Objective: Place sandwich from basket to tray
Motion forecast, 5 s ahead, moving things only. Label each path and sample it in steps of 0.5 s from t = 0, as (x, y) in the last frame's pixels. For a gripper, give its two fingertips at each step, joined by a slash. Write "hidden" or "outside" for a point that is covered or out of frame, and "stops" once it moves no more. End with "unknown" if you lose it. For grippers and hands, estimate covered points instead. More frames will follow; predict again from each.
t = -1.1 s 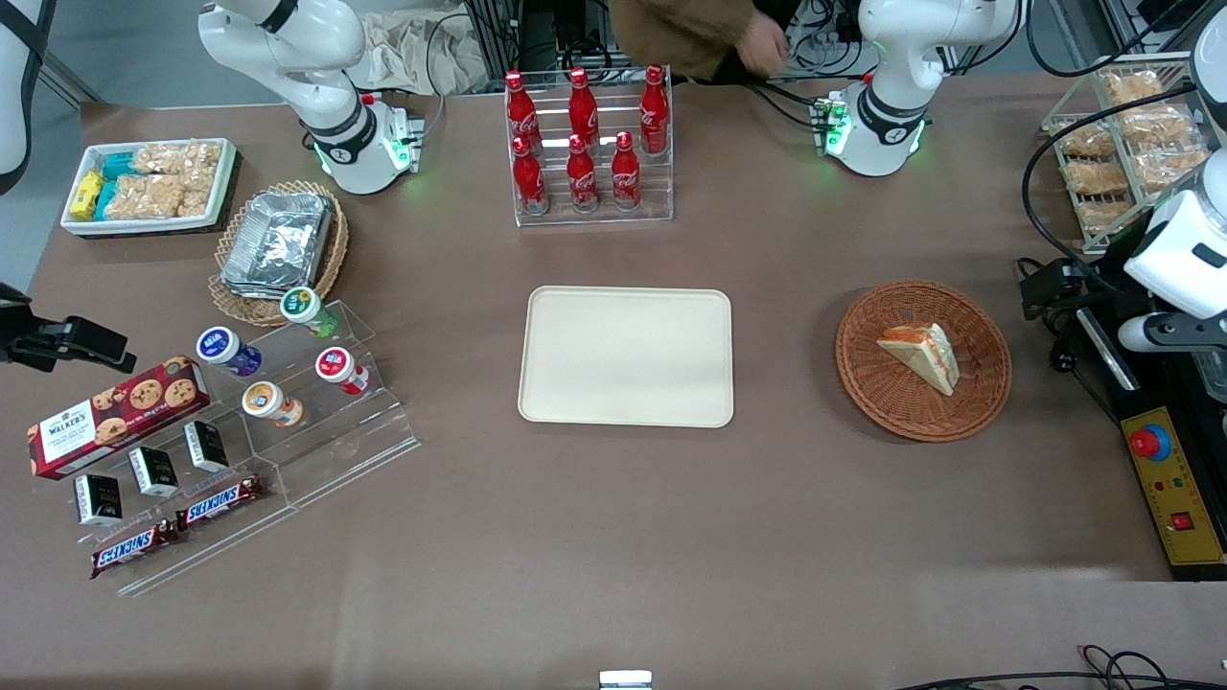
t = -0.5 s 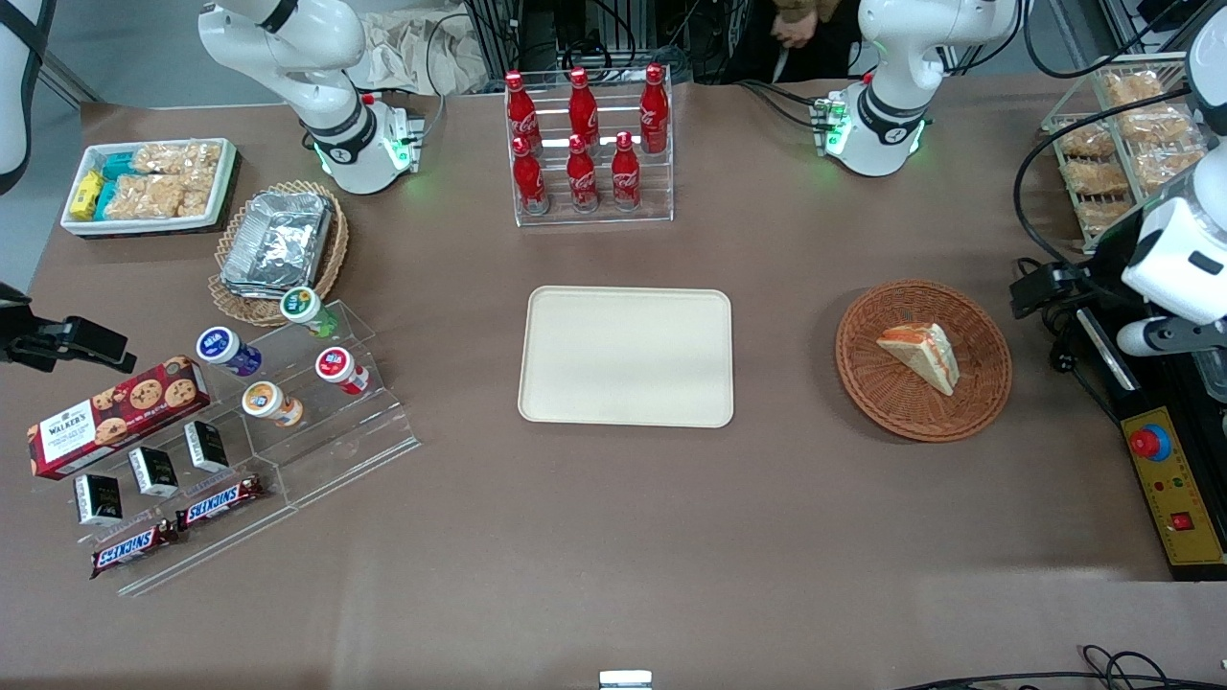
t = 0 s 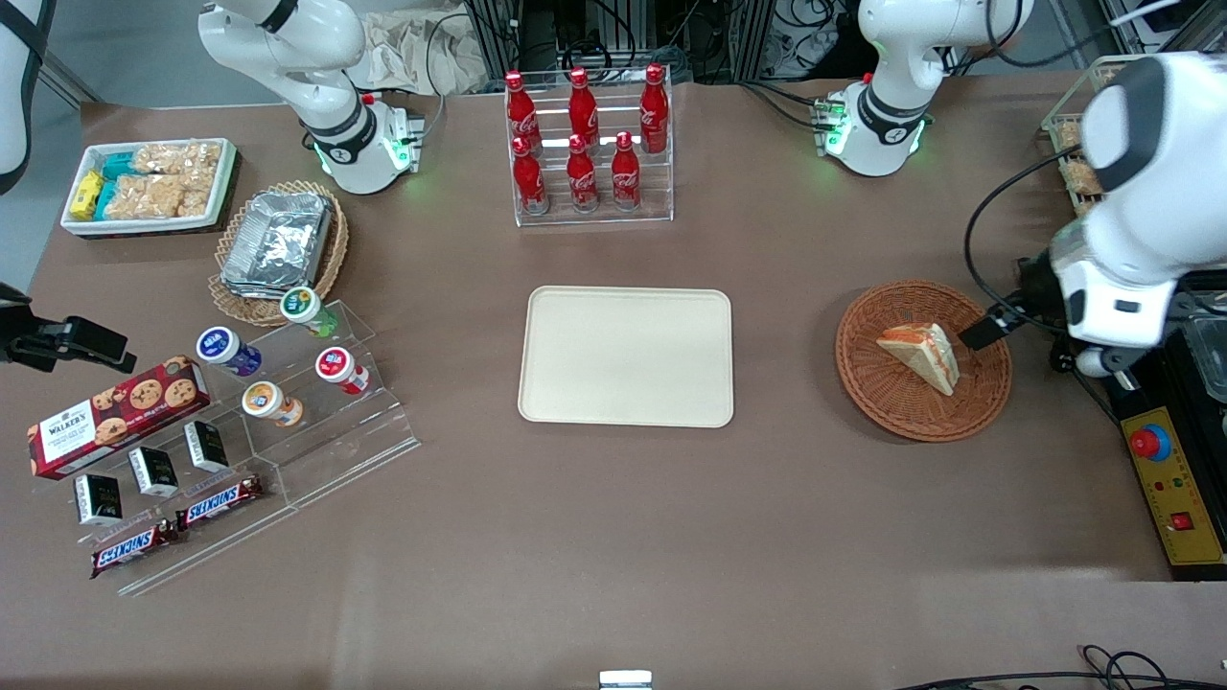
wrapped triangular sandwich: (924, 355) (924, 355) (924, 355) (924, 355) (925, 353) (933, 347) (968, 308) (917, 277) (803, 300) (736, 337) (713, 356)
gripper: (966, 341)/(1015, 304) (934, 335)/(967, 296) (938, 349)/(961, 311) (926, 363)/(946, 327) (922, 360)/(937, 332) (927, 356)/(936, 342) (966, 313)/(975, 303) (927, 259)/(945, 254) (791, 264)/(809, 264) (725, 311)/(740, 311) (698, 341)/(711, 341)

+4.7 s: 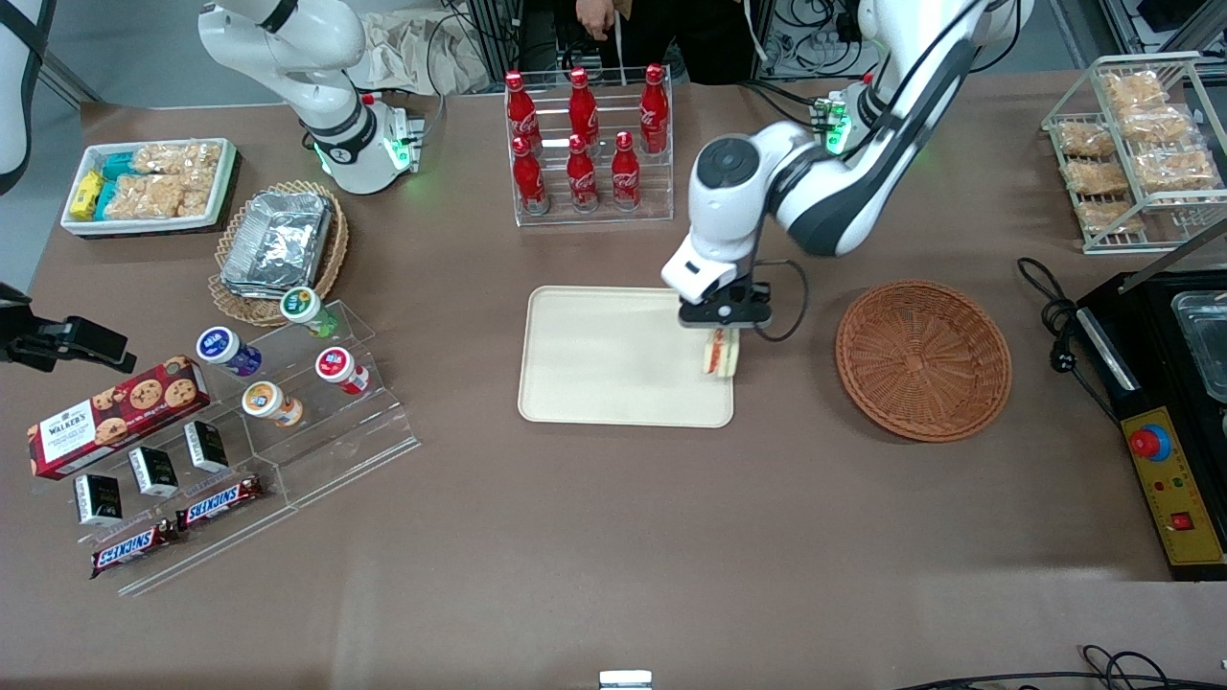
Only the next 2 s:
wrapped triangular sandwich: (721, 349) (708, 360) (698, 370) stops
gripper: (713, 325)/(727, 325) (695, 347)/(708, 347) (682, 352)/(712, 353) (669, 363)/(722, 358) (741, 369)/(803, 347)

